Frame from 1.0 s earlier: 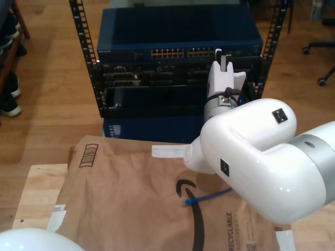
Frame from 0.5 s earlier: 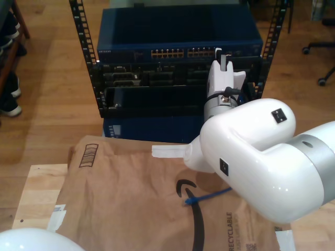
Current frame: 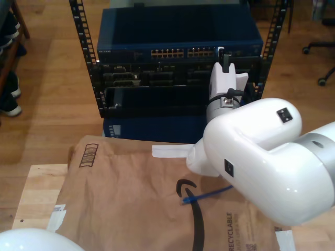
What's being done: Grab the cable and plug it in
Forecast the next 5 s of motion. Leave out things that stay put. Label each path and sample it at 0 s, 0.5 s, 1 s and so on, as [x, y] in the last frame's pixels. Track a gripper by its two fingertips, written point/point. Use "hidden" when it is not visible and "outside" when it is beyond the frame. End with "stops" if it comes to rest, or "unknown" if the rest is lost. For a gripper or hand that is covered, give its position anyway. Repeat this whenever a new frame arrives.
robot's right gripper: [221, 52]/[219, 63] [221, 73]/[220, 91] [251, 60]/[256, 89] [317, 63]/[331, 93] outside outside outside outside outside outside outside

